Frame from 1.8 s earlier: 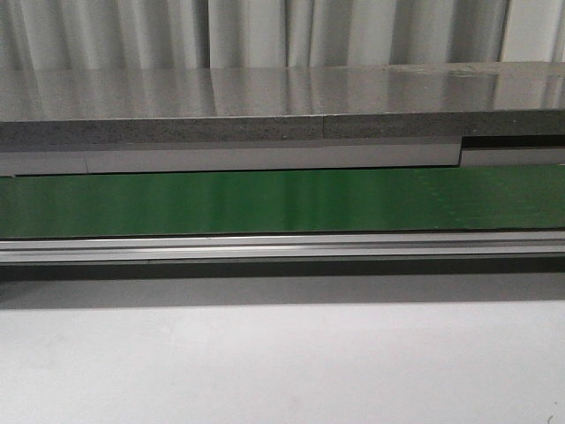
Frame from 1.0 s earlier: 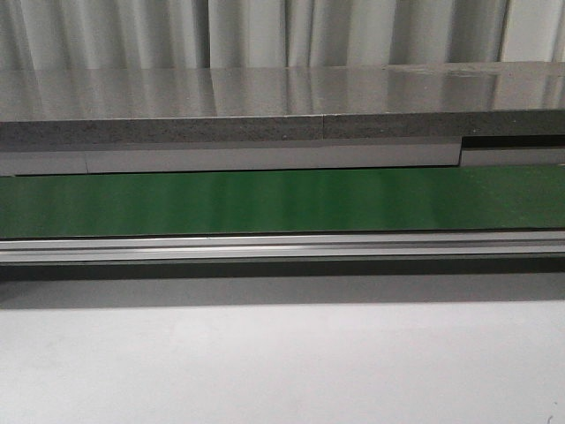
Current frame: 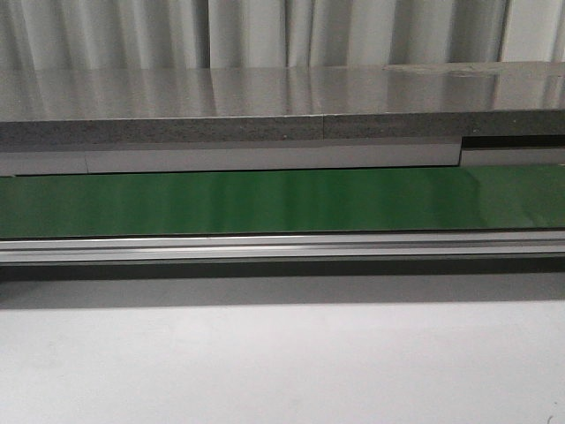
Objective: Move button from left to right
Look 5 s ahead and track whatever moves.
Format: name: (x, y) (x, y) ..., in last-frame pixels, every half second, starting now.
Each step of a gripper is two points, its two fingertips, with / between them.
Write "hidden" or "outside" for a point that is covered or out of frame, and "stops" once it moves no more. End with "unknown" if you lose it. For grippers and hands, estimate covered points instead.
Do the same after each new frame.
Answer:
yellow and black push button: hidden hidden hidden hidden hidden (11, 165) (49, 175) (86, 185) (125, 191) (166, 190) (206, 189)

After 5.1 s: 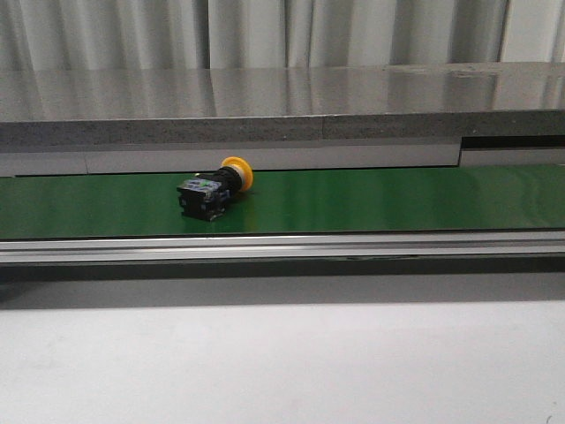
yellow and black push button: (215, 189) (256, 188) (297, 187) (338, 186) (378, 185) (419, 184) (461, 183) (502, 182) (535, 180) hidden hidden
robot's right gripper: outside outside outside outside outside outside outside (540, 92)/outside (508, 165)/outside (555, 180)/outside (549, 126)/outside

